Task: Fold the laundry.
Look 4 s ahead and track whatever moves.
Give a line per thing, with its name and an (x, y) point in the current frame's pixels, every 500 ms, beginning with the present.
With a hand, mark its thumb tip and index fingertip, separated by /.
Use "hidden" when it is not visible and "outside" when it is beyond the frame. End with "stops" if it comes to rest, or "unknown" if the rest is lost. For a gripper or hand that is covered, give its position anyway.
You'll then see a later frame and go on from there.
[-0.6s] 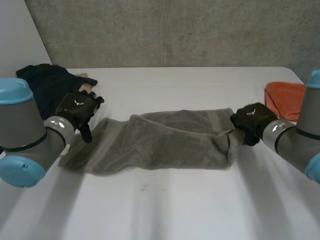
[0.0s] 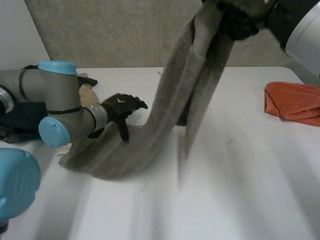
gray towel: (158, 105) (155, 112) (152, 119) (162, 125) (162, 125) (162, 118) (163, 80) (164, 43) (165, 13)
left robot hand: (126, 140)/(146, 107) (118, 126)/(132, 97) (111, 113)/(118, 86) (90, 130)/(100, 97) (85, 143)/(94, 118) (89, 124)/(94, 112) (78, 87)/(82, 74) (67, 50)/(70, 37) (58, 21)/(61, 7)
right robot hand: (228, 28)/(207, 7) (230, 70)/(214, 48) (233, 111)/(221, 89) (239, 141)/(228, 115) (241, 153)/(228, 129) (240, 151)/(233, 129) (255, 106)/(249, 86) (270, 61)/(265, 42) (282, 25)/(278, 7)

